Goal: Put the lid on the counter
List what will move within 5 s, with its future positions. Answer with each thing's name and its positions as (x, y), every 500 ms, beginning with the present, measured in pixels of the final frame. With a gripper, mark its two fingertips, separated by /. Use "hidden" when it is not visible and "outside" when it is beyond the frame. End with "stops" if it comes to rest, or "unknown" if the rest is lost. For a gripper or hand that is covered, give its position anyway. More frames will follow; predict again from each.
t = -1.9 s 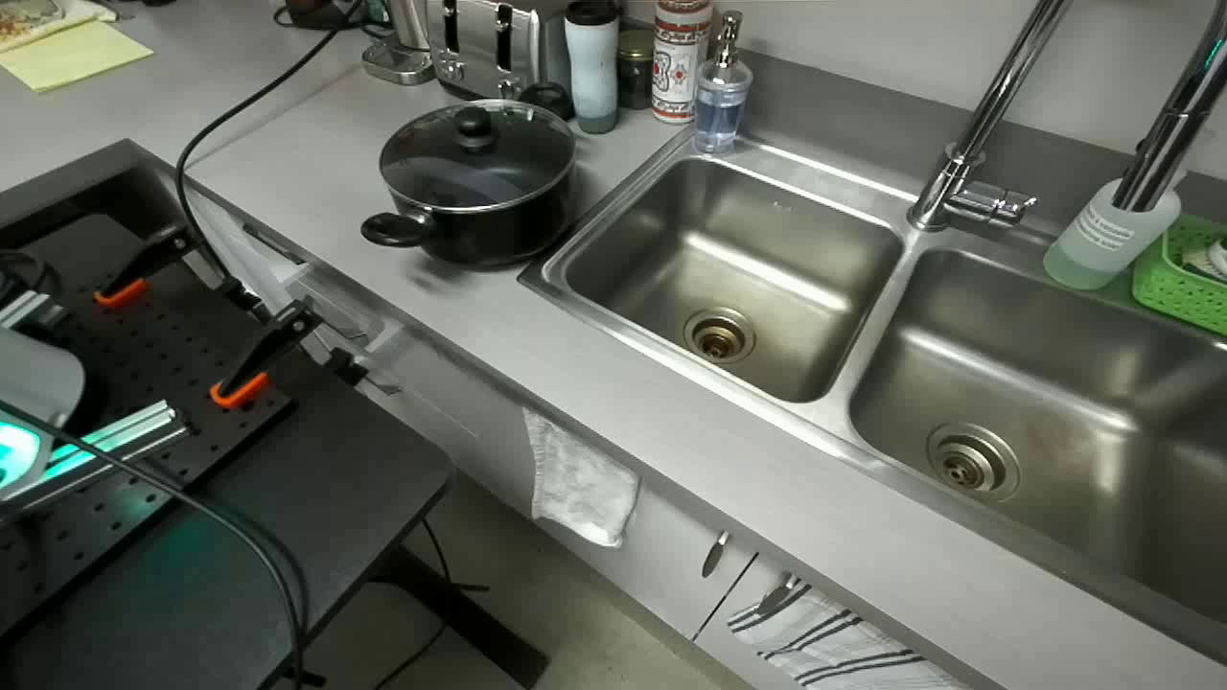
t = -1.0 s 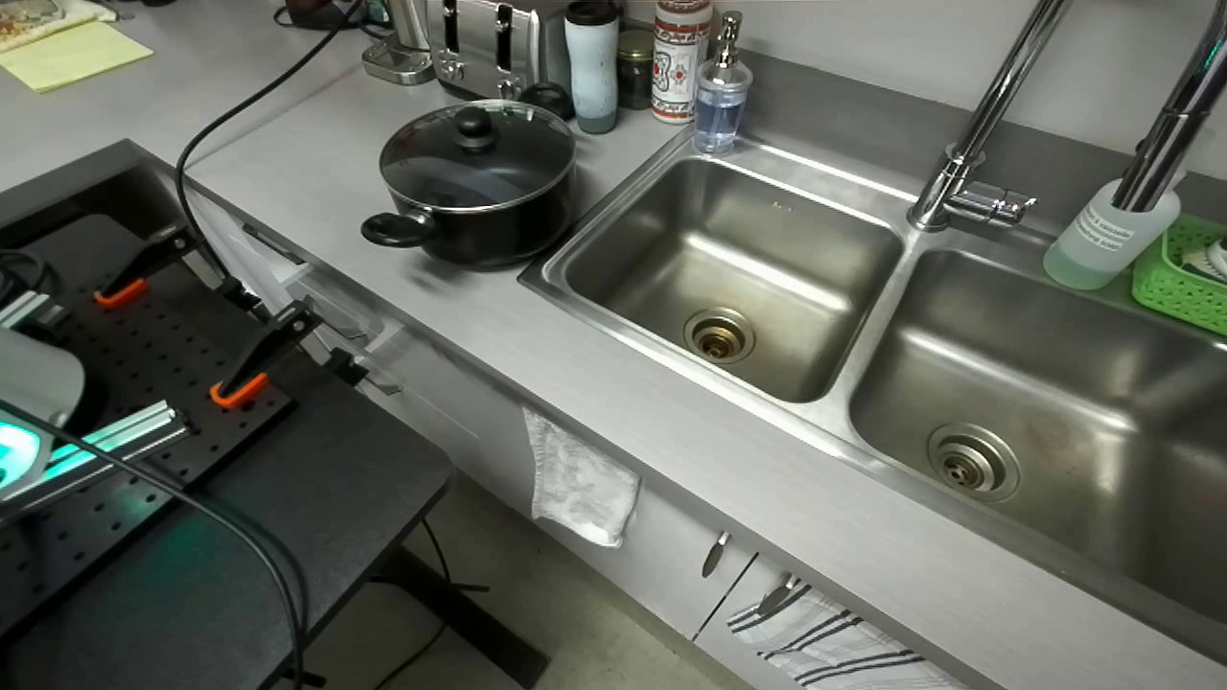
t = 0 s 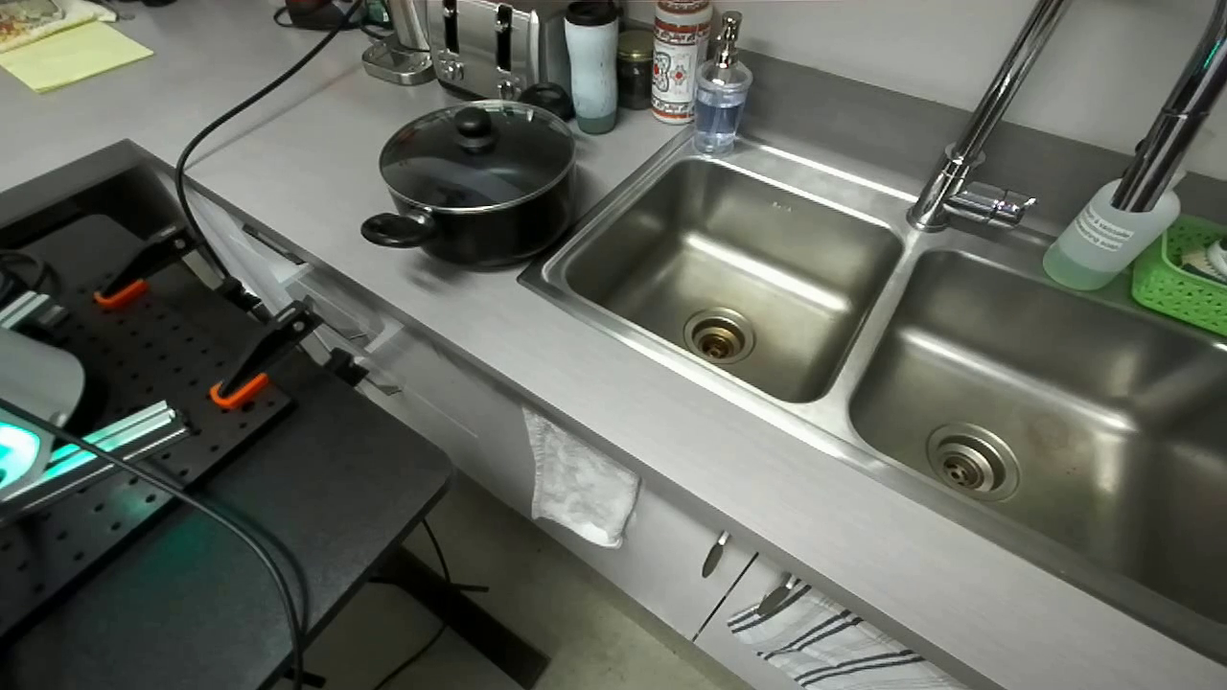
gripper: outside outside outside (418, 33)/(354, 37) (458, 88)/(392, 91) (486, 103)/(420, 103) (508, 99)/(444, 96) (506, 105)/(442, 101) (502, 122)/(438, 116) (499, 130)/(446, 125) (493, 125)/(460, 122)

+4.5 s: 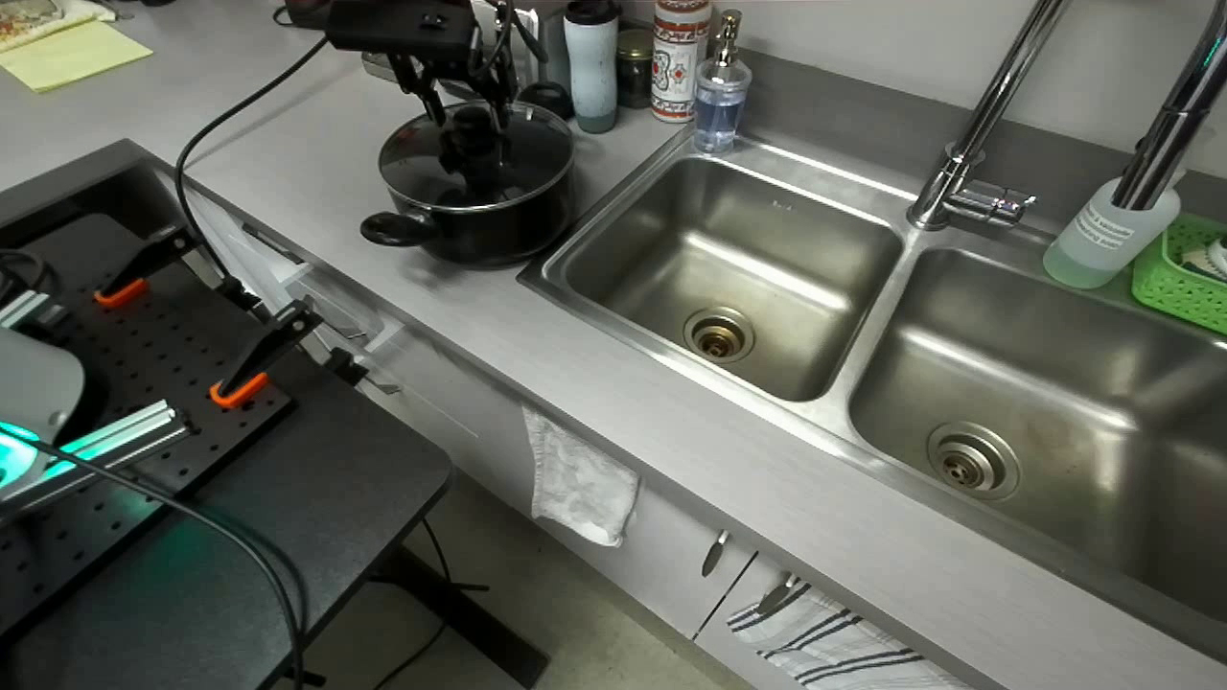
glass lid with black knob: (475, 153) (471, 143) (466, 133) (455, 118) (422, 82) (367, 58) (309, 48) (310, 82) (332, 128) (349, 161) (348, 158)
gripper: (499, 130)/(444, 124) (493, 125)/(460, 122) (490, 122)/(457, 119) (472, 83)/(437, 83) (431, 45)/(396, 48) (372, 15)/(336, 22) (314, 7)/(280, 20) (301, 38)/(270, 54) (335, 99)/(306, 113) (351, 135)/(325, 148) (348, 129)/(324, 143)

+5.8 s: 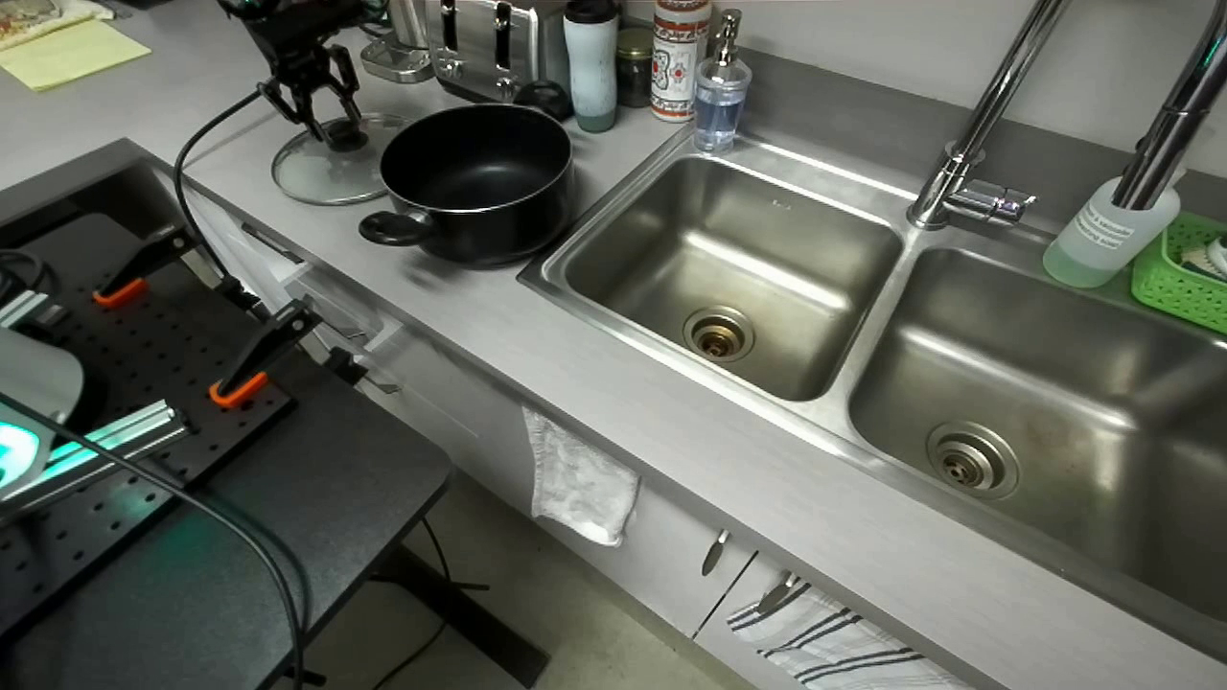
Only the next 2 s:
gripper: (354, 123)/(326, 141) (353, 110)/(309, 137) (317, 109)/(273, 138) (287, 100)/(234, 129) (263, 97)/(198, 123)

